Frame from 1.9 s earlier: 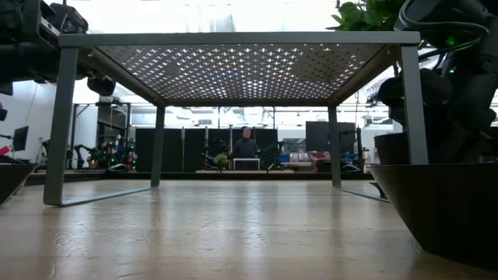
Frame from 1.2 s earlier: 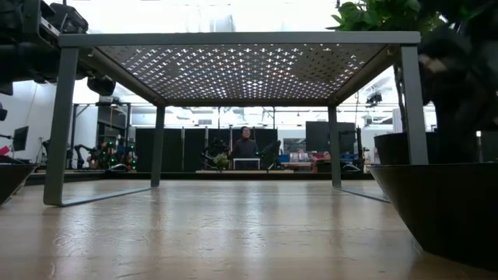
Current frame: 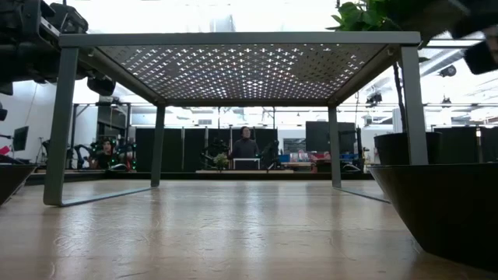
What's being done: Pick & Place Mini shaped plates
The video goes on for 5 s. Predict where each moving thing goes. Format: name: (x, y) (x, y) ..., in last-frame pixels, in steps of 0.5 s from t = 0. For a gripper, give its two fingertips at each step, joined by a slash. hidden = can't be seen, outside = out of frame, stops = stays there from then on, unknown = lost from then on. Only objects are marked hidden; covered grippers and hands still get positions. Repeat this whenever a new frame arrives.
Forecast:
right gripper: (389, 16)/(405, 27) (351, 23)/(369, 34) (314, 30)/(333, 40) (302, 40)/(319, 48) (303, 48)/(315, 51) (303, 48)/(315, 51) (308, 44)/(320, 48) (345, 21)/(356, 26) outside outside outside

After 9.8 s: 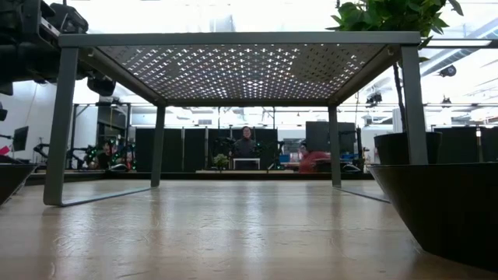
right gripper: outside outside outside outside outside (311, 11)/(315, 21) (300, 31)/(315, 40) (300, 40)/(314, 48) (310, 38)/(322, 45) (324, 24)/(335, 34) (335, 12)/(345, 25)

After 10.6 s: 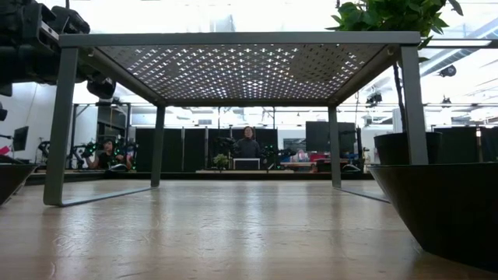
black mini plate: hidden hidden hidden hidden hidden hidden (253, 27) (254, 37) (253, 45) stops
right gripper: outside outside outside outside outside outside (268, 30)/(273, 45) (268, 40)/(274, 53) (265, 40)/(286, 54) outside outside

